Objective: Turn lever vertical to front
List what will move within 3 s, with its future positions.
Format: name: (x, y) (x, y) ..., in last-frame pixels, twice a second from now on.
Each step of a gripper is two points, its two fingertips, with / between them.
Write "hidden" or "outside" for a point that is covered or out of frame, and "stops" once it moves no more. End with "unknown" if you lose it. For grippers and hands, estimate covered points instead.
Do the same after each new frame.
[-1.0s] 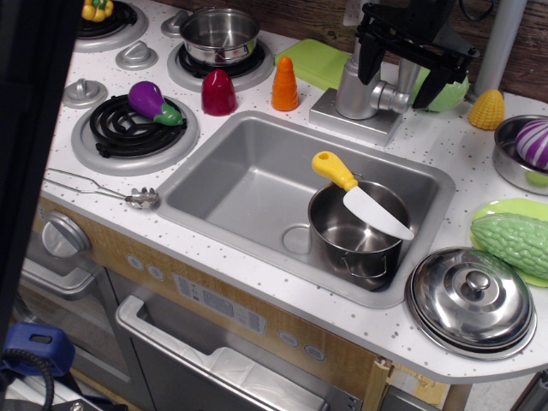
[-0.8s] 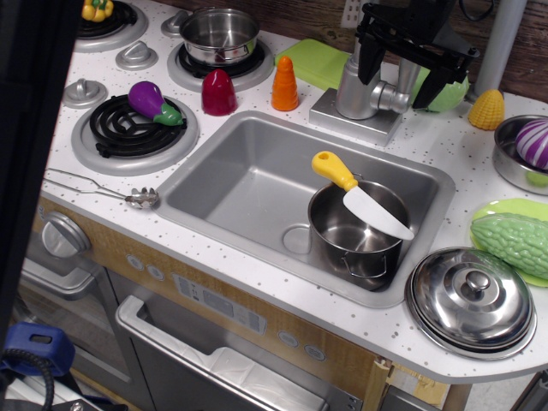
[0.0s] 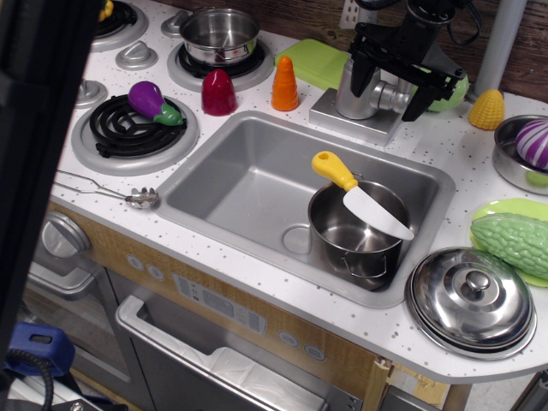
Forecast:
silver faucet lever: (405, 78) (405, 78) (405, 78) (405, 78) (401, 85) (395, 100) (391, 113)
black robot gripper: (356, 96)/(407, 121) (370, 70)/(422, 94) (388, 45)/(435, 66) (399, 53)/(428, 64) (393, 70)/(419, 78) (381, 103)/(409, 109) (373, 134)/(402, 140)

